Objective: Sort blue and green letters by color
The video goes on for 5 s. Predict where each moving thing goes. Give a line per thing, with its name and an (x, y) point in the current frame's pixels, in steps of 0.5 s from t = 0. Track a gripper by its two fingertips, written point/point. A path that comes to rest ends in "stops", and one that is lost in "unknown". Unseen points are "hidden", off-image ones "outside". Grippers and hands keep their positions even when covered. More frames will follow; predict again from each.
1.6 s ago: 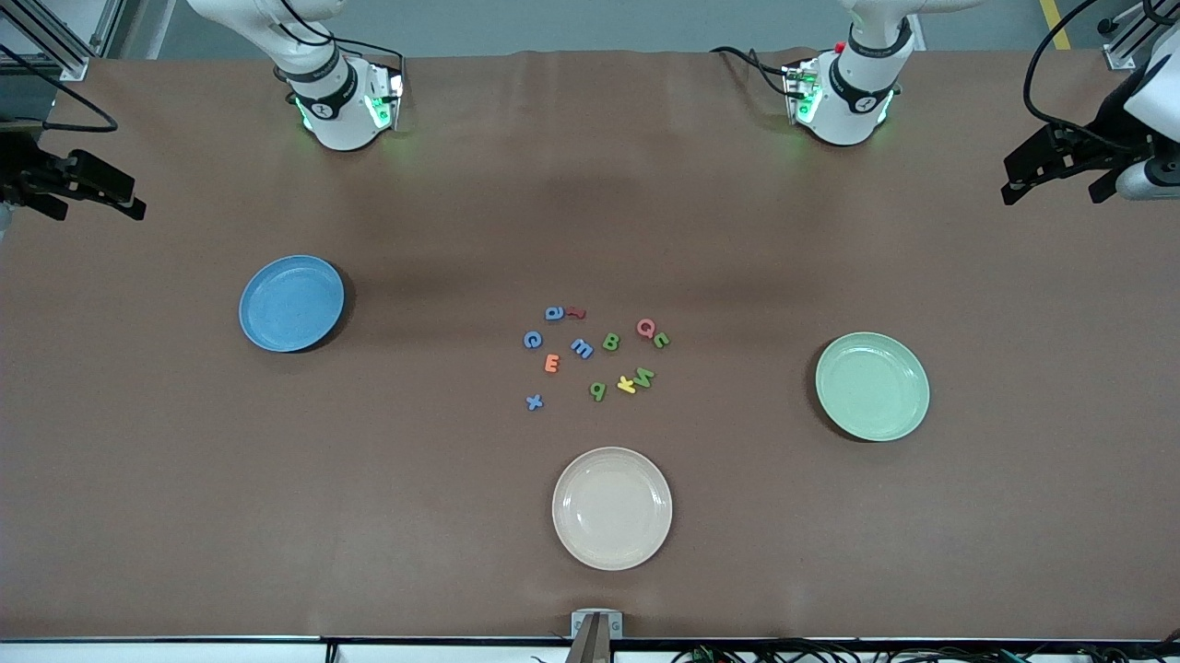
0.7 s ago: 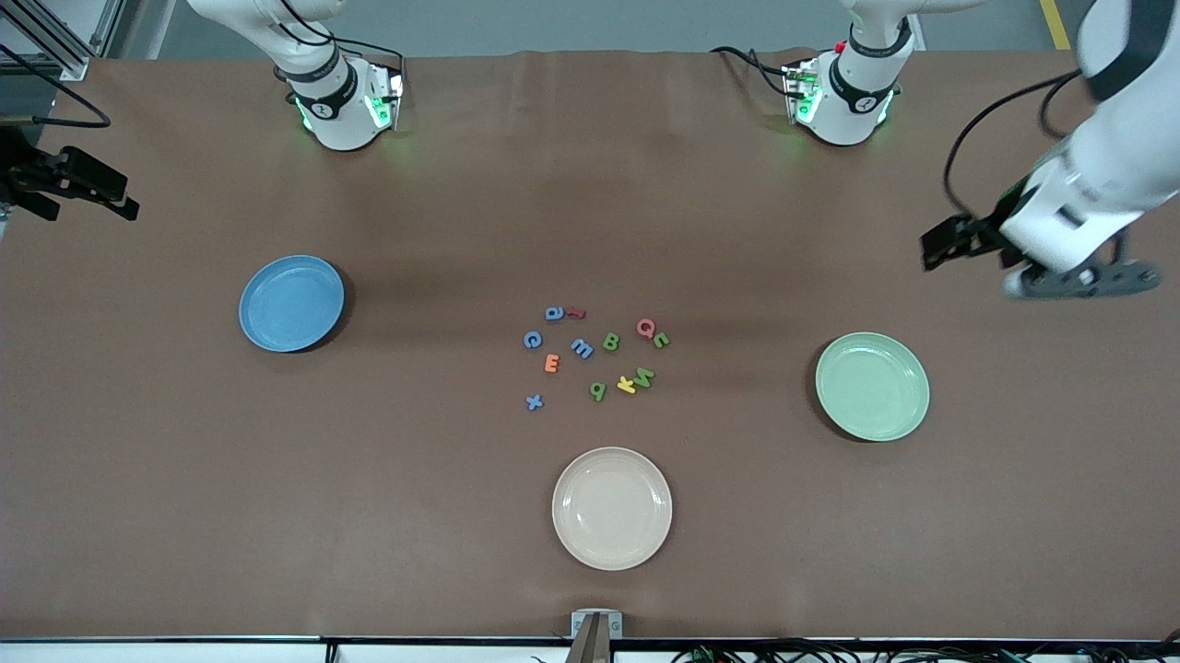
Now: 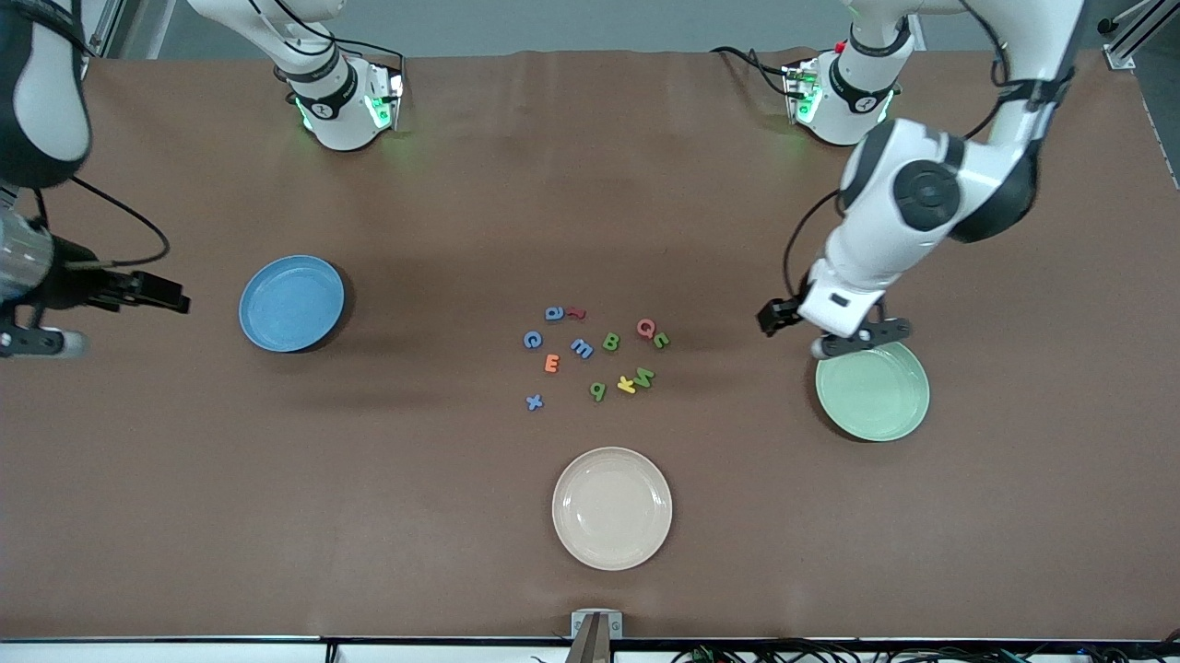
green letter u: (662, 341) (662, 341) (662, 341) hidden hidden hidden hidden hidden hidden (855, 394) (855, 394)
robot's left gripper: (771, 333)/(820, 321) (692, 341)/(726, 328) (661, 351)/(689, 337) (649, 353)/(673, 340) (657, 350)/(668, 344) (725, 368)/(737, 362) (834, 393)/(847, 387) (858, 399)/(879, 391) (805, 408)/(849, 384) (706, 406)/(737, 371) (663, 405)/(683, 368)
robot's right gripper: (122, 304)/(186, 306) (289, 342)/(348, 343) (434, 350)/(482, 351) (483, 357)/(523, 358) (502, 344)/(540, 345) (511, 338)/(547, 338) (514, 340)/(548, 340) (520, 341)/(541, 341) (494, 336)/(511, 337) (338, 326)/(357, 321) (250, 315)/(267, 308)

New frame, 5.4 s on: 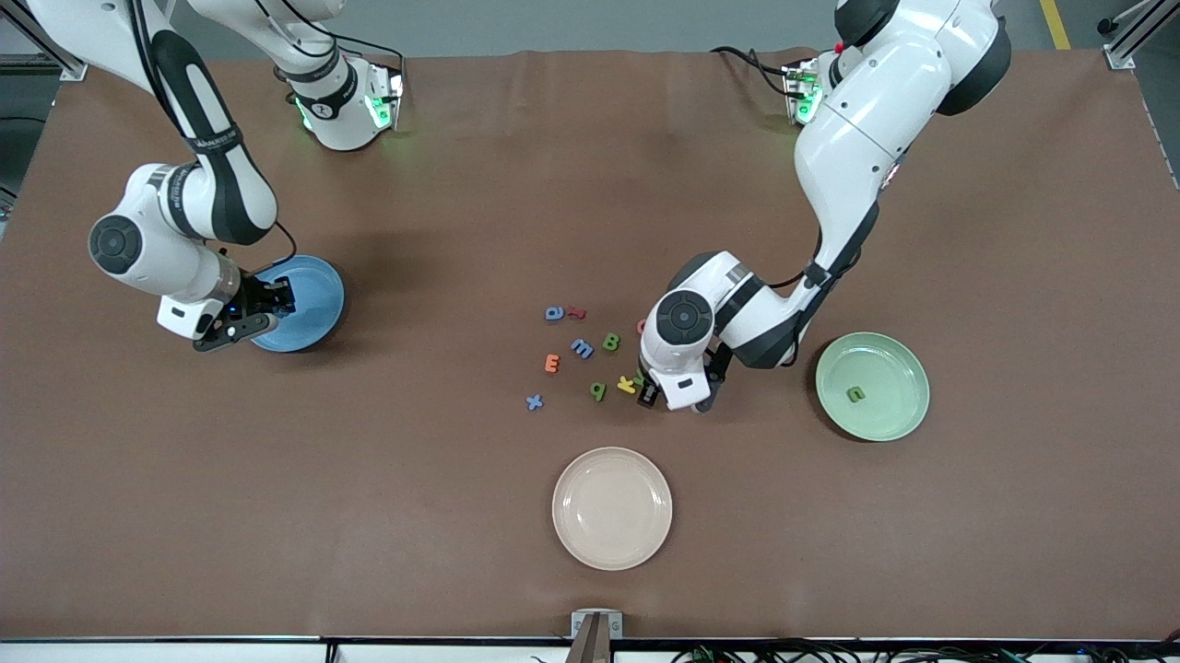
robot's left gripper: (648, 396)/(663, 362) (641, 389)/(653, 361) (652, 392)/(659, 377) (725, 418)/(735, 404) (817, 414)/(830, 403) (864, 398)/(878, 388) (861, 400)/(875, 391) (853, 399)/(866, 389) (852, 399)/(866, 389) (850, 400)/(869, 388) (846, 409)/(885, 382)
robot's right gripper: (273, 314)/(290, 308) (286, 307)/(302, 300) (289, 301)/(308, 294) (265, 310)/(309, 293) (228, 326)/(279, 310) (236, 322)/(293, 322) (239, 328)/(294, 341) (371, 302)/(412, 339) (500, 299)/(523, 341) (522, 300)/(538, 341) (531, 301)/(546, 342)

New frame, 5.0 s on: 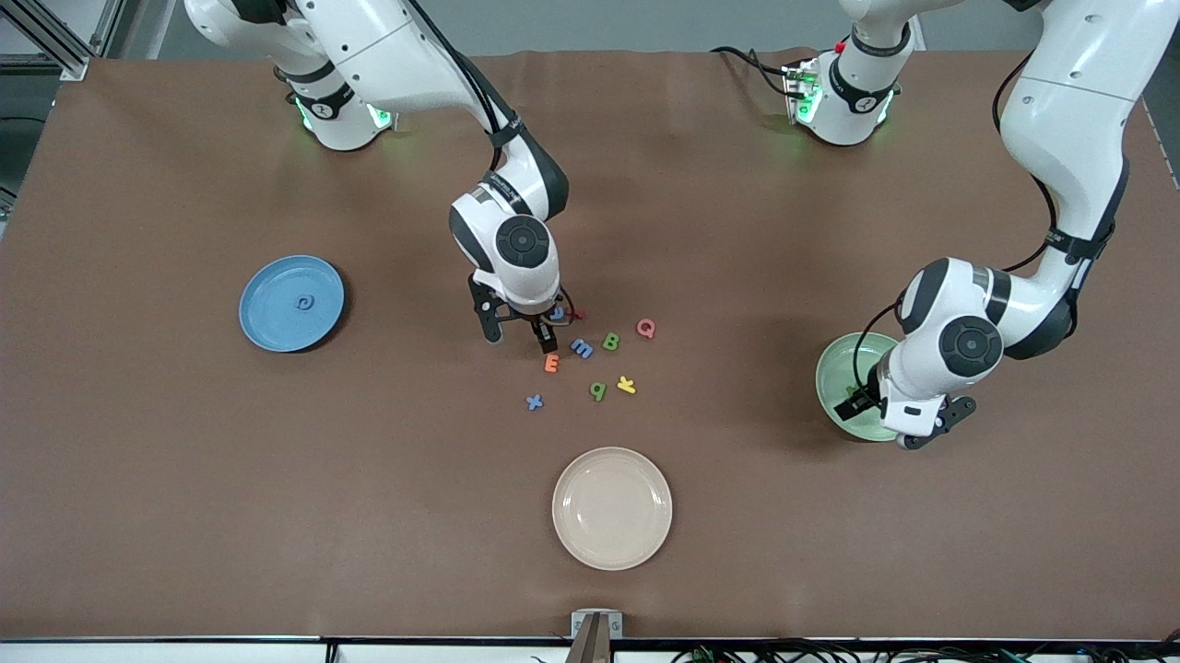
blue lowercase letter g: (553, 313) hidden hidden hidden hidden hidden hidden hidden hidden (282, 302) hidden
robot's left gripper: (846, 409)/(885, 382) (809, 399)/(850, 371) (702, 398)/(738, 367) (642, 407)/(674, 378) (604, 406)/(630, 380) (594, 401)/(613, 373) (590, 401)/(607, 374) (592, 403)/(607, 376) (595, 403)/(607, 377) (596, 404)/(606, 382) (597, 404)/(604, 387)
robot's right gripper: (531, 301)/(546, 342) (540, 295)/(555, 333) (547, 295)/(560, 328) (552, 305)/(559, 324) (552, 308)/(557, 319) (499, 280)/(507, 291) (394, 275)/(406, 286) (286, 276)/(300, 283) (250, 281)/(264, 287) (235, 275)/(282, 293) (315, 293)/(361, 315)

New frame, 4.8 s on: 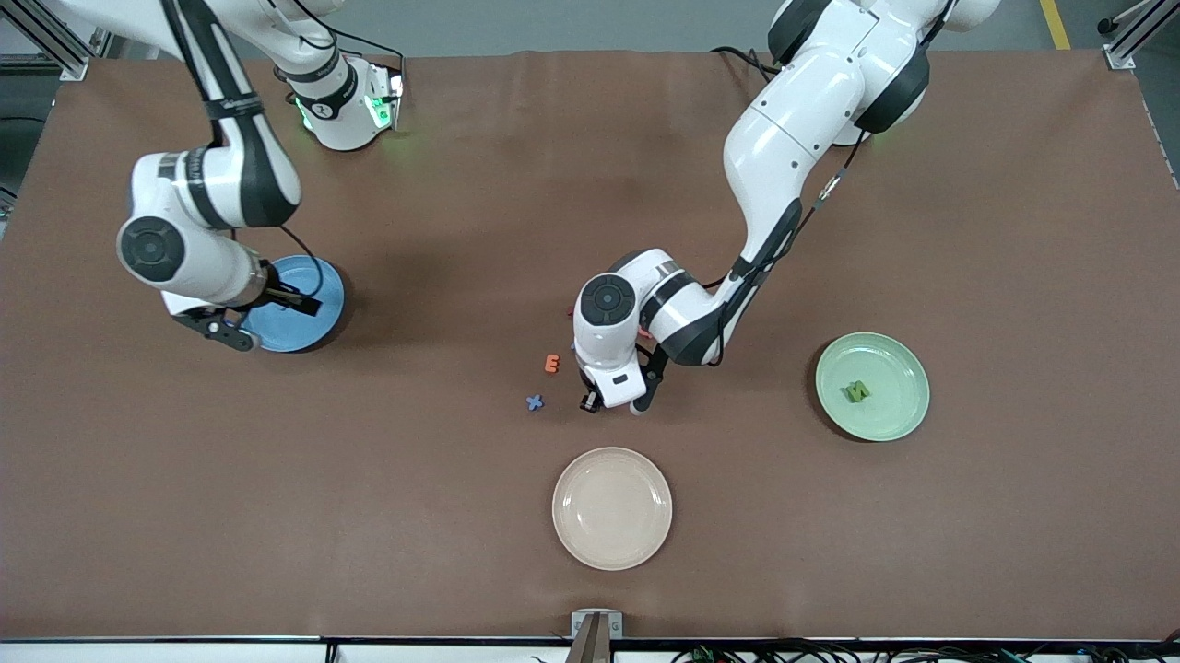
robot's left gripper: (597, 403)/(604, 386) (600, 410)/(607, 393) (636, 402)/(645, 385) (717, 395)/(730, 379) (791, 378)/(806, 365) (809, 382)/(824, 369) (833, 390)/(848, 378) (852, 394)/(867, 383) stops
robot's right gripper: (267, 284)/(313, 305) (357, 321)/(406, 339) (445, 352)/(489, 375) (501, 370)/(530, 408) (519, 383)/(539, 423) (523, 389)/(539, 420) (531, 394)/(542, 414) (531, 397)/(537, 408) (464, 375)/(474, 384) (372, 340)/(384, 347) (320, 288)/(332, 294)

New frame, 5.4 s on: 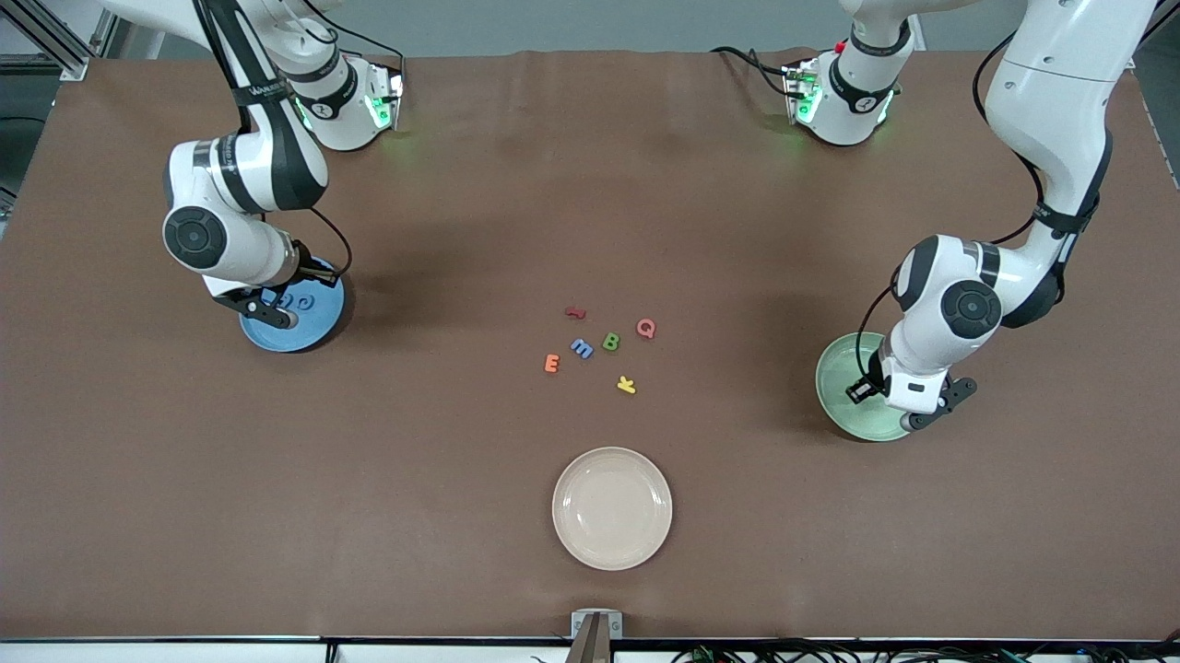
robot's left gripper: (856, 398)/(870, 387) (855, 399)/(869, 388) (850, 408)/(879, 386) (805, 400)/(843, 372) (717, 380)/(754, 351) (658, 386)/(684, 346) (633, 382)/(649, 344) stops
robot's right gripper: (313, 268)/(326, 274) (292, 266)/(321, 278) (290, 268)/(336, 287) (398, 275)/(444, 297) (504, 306)/(546, 331) (558, 326)/(595, 354) (566, 339)/(601, 367) (568, 338)/(602, 364) (566, 333)/(600, 358) (574, 339)/(593, 353) (574, 339)/(591, 352)

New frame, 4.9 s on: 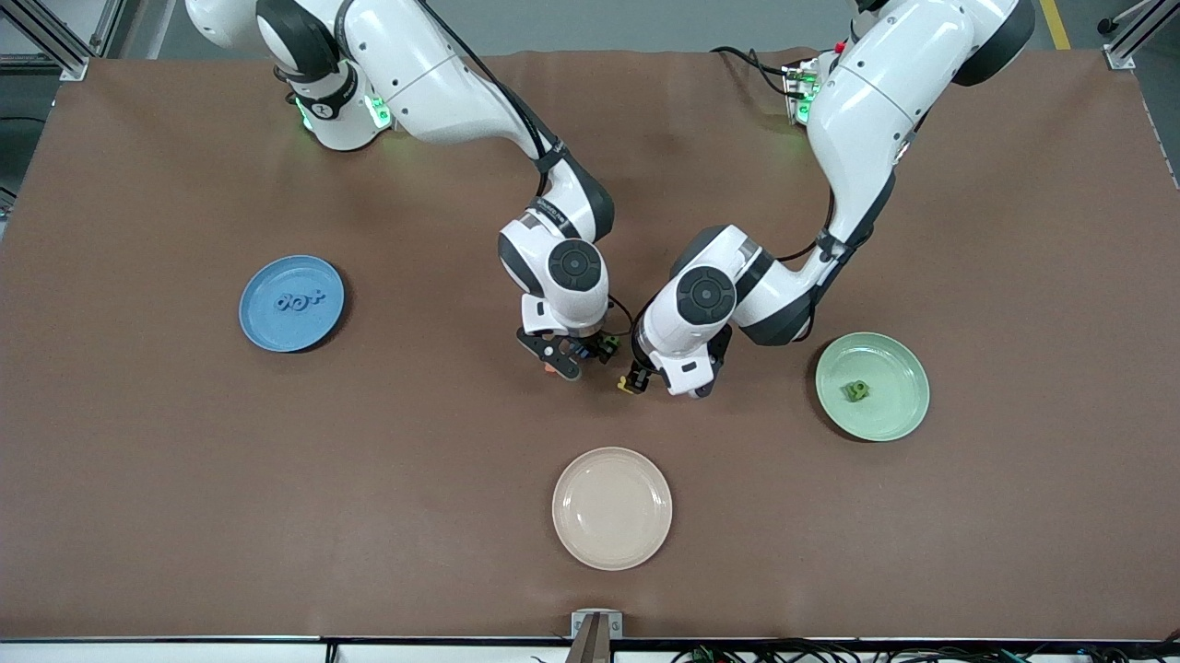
blue letter m: (583, 348) hidden hidden hidden hidden hidden (317, 328) stops
robot's left gripper: (631, 381)/(644, 347) (631, 381)/(645, 346) (610, 358)/(623, 326) (606, 352)/(618, 322) (606, 350)/(618, 322) (606, 349)/(613, 332) (606, 351)/(613, 335) (625, 386)/(633, 370) (704, 417)/(715, 401) (795, 421)/(809, 408) (872, 400)/(887, 389)
robot's right gripper: (574, 339)/(592, 352) (550, 347)/(566, 358) (471, 354)/(491, 364) (347, 343)/(368, 348) (308, 305)/(328, 308) (300, 297)/(320, 301) (277, 295)/(310, 304) (266, 295)/(311, 306) (218, 303)/(272, 309) (114, 309)/(182, 304) (91, 315)/(161, 319)

